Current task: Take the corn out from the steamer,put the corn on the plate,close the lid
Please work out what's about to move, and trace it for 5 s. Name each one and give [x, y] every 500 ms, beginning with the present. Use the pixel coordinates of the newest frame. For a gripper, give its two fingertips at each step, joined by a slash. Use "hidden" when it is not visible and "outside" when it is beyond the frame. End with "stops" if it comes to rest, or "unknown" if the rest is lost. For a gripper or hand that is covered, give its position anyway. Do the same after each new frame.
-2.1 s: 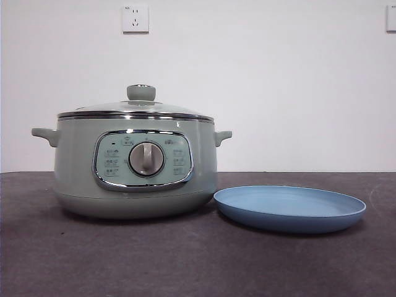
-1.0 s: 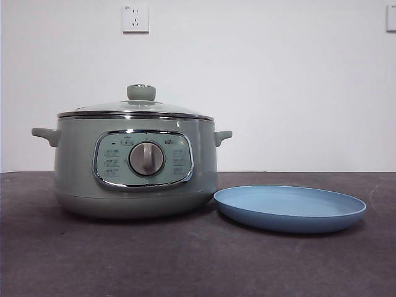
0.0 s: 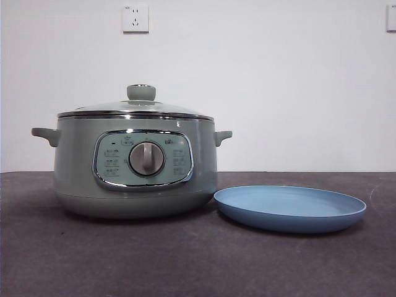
glass lid with knob: [136, 107] [136, 107] [136, 107] [136, 107] [135, 103] [117, 69] [75, 1] hidden hidden hidden hidden
left gripper: outside [104, 20]/[135, 0] [124, 59]/[157, 39] [128, 94]/[164, 93] [133, 96]/[159, 96] [124, 72]/[152, 72] outside outside outside outside outside
right gripper: outside outside outside outside outside outside outside [163, 21]/[204, 56] [102, 92]/[154, 110] [101, 163]/[148, 171] [125, 137]/[152, 137]

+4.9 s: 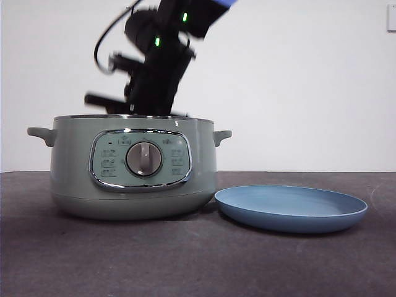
glass lid with knob: hidden hidden hidden hidden hidden hidden [101, 30] [129, 78] [132, 97] [133, 105] [132, 106]
yellow corn cob: hidden [252, 15] [297, 95] [293, 182] [295, 202] stops
left gripper: outside outside outside outside outside outside [99, 11]/[129, 6] [125, 64]/[154, 61] [130, 88]/[157, 87] [131, 98]/[158, 98] [130, 99]/[157, 100]
right gripper: [104, 159]/[131, 162] [205, 51]/[231, 41] [268, 106]/[300, 90] [266, 179]/[293, 170] [268, 200]/[292, 194] [271, 90]/[325, 106] outside outside outside outside outside

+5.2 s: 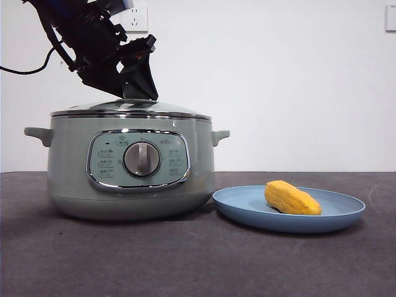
left gripper: [129, 100]/[157, 100] [126, 100]/[159, 99] [116, 63]/[153, 56] [107, 27]/[144, 14] outside outside outside outside outside outside outside

